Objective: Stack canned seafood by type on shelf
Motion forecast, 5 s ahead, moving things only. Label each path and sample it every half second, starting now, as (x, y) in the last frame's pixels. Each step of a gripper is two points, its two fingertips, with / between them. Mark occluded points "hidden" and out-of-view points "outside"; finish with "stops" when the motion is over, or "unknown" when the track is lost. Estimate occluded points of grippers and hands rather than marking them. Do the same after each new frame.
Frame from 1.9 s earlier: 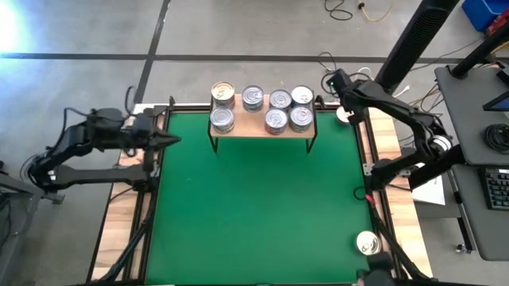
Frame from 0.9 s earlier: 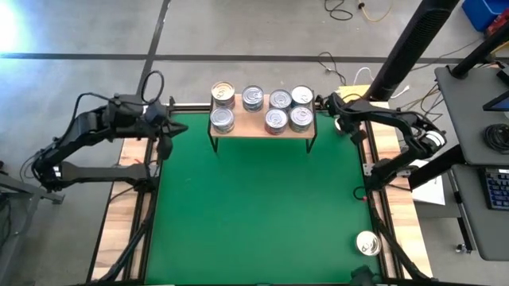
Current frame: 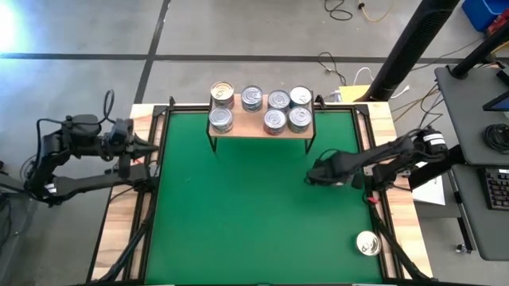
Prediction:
short gold-lidded seafood can: hidden hidden hidden hidden (253, 202) (253, 202) (251, 200) (251, 196) (251, 191) (248, 175) (245, 148)
robot's left gripper: (162, 147)/(162, 147) (177, 177)/(177, 177) (189, 171)/(188, 176) (201, 169)/(201, 175) (217, 182)/(218, 189) (225, 187)/(226, 195) (236, 191)/(236, 199) (243, 197)/(242, 206) (242, 205)/(239, 213) (221, 201)/(219, 209) (213, 169)/(212, 173)
robot's right gripper: (337, 176)/(337, 176) (281, 201)/(281, 201) (255, 207)/(256, 205) (271, 234)/(274, 212) (286, 249)/(293, 228) (273, 239)/(279, 219) (254, 227)/(265, 210) (243, 199)/(257, 186) (242, 197)/(255, 184) (238, 193)/(251, 179) (235, 154)/(251, 144)

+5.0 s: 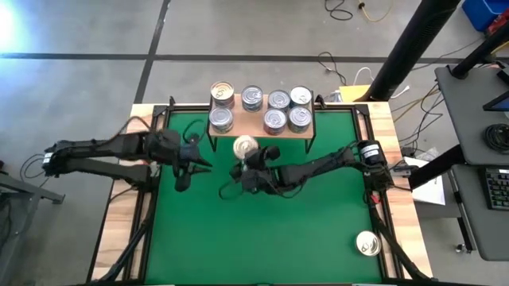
short gold-lidded seafood can: (245, 148) (247, 134) (244, 130) stops
robot's left gripper: (213, 169)/(212, 173) (216, 128)/(217, 130) (231, 124)/(231, 126) (242, 123)/(242, 125) (244, 129)/(244, 131) (241, 133)/(241, 134) (241, 130)/(241, 132) (242, 129)/(241, 131) (243, 127)/(242, 129) (243, 124)/(243, 126) (244, 123)/(243, 125)
robot's right gripper: (235, 154)/(251, 144) (237, 137)/(254, 129) (235, 132)/(252, 124) (235, 132)/(251, 123) (236, 133)/(253, 124) (235, 137)/(251, 128) (235, 139)/(251, 130) (237, 142)/(253, 130) (238, 145)/(254, 132) (242, 147)/(258, 134) (240, 147)/(257, 137)

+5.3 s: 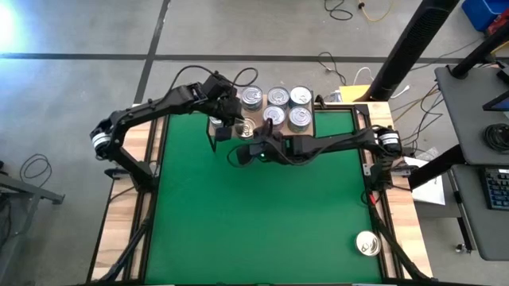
short gold-lidded seafood can: (245, 129) (245, 124) (246, 120) stops
short gold-lidded seafood can: (367, 243) (367, 243) (367, 243) (367, 243) (368, 245) (369, 247) hidden (297, 226) (289, 220) (279, 216) (274, 216)
robot's left gripper: (244, 120)/(244, 122) (234, 130)/(234, 132) (215, 152)/(215, 154) (204, 160)/(204, 162) (219, 166)/(218, 168) (231, 162)/(231, 164) (246, 181)/(246, 183) (252, 205)/(252, 207) (256, 224)/(256, 226) (256, 225)/(256, 227) (262, 214)/(262, 216)
robot's right gripper: (241, 145)/(253, 139) (235, 134)/(242, 132) (240, 152)/(248, 147) (308, 216)/(319, 211) (357, 241)/(363, 235) (373, 245)/(374, 242) (327, 235)/(327, 235) (316, 229)/(318, 225) (295, 239)/(301, 220) (281, 230)/(288, 211) (280, 227)/(286, 208)

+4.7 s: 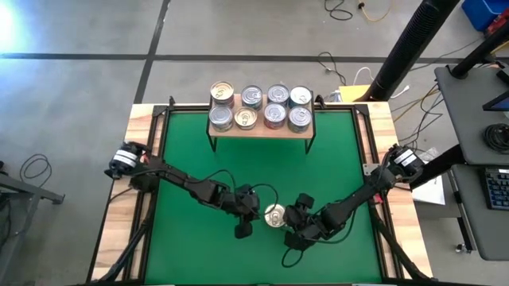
short gold-lidded seafood can: (275, 215) (273, 217) (273, 218) (273, 217) (273, 217) (272, 216) (270, 208) (267, 198) hidden hidden hidden
robot's left gripper: (259, 218)/(259, 220) (264, 216)/(265, 217) (265, 222)/(265, 225) (266, 221)/(266, 225) (266, 221)/(266, 226) (267, 219)/(266, 224) (268, 216)/(267, 221) (246, 181)/(247, 186) (219, 132)/(219, 136) (218, 107)/(219, 111) (228, 95)/(229, 99)
robot's right gripper: (281, 228)/(287, 209) (273, 225)/(279, 207) (270, 227)/(275, 208) (271, 225)/(275, 206) (271, 224)/(275, 205) (270, 222)/(273, 201) (270, 220)/(275, 202) (254, 195)/(261, 176) (236, 130)/(253, 120) (234, 114)/(252, 107) (237, 114)/(255, 109)

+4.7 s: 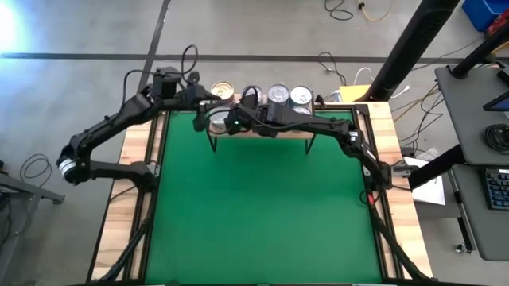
robot's left gripper: (221, 100)/(222, 104) (231, 93)/(232, 97) (237, 103)/(237, 107) (239, 105)/(239, 109) (244, 108)/(243, 112) (249, 114)/(248, 117) (249, 114)/(248, 118) (249, 114)/(248, 117) (242, 110)/(241, 114) (233, 112)/(232, 117) (224, 139)/(222, 143)
robot's right gripper: (236, 116)/(254, 109) (238, 118)/(256, 113) (236, 124)/(255, 119) (239, 126)/(259, 120) (240, 127)/(259, 119) (239, 129)/(258, 120) (239, 133)/(258, 124) (246, 139)/(264, 130) (244, 140)/(264, 132) (240, 137)/(260, 134) (242, 134)/(262, 130)

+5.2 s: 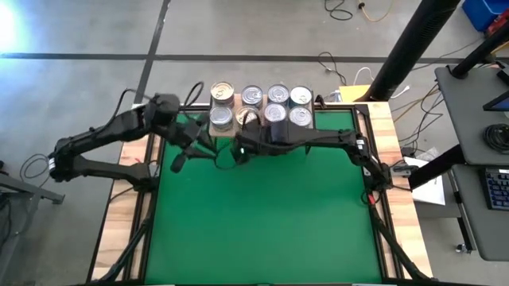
robot's left gripper: (219, 152)/(217, 156) (217, 166)/(215, 170) (228, 169)/(227, 172) (239, 170)/(239, 174) (216, 173)/(214, 178) (208, 173)/(207, 177) (202, 174)/(201, 178) (203, 161)/(203, 165) (207, 175)/(206, 179) stops
robot's right gripper: (242, 147)/(262, 138) (253, 191)/(255, 184) (256, 189)/(256, 189) (292, 169)/(292, 168) (319, 184)/(319, 183) (337, 198)/(337, 198) (341, 199)/(341, 199) (333, 192)/(333, 192) stops

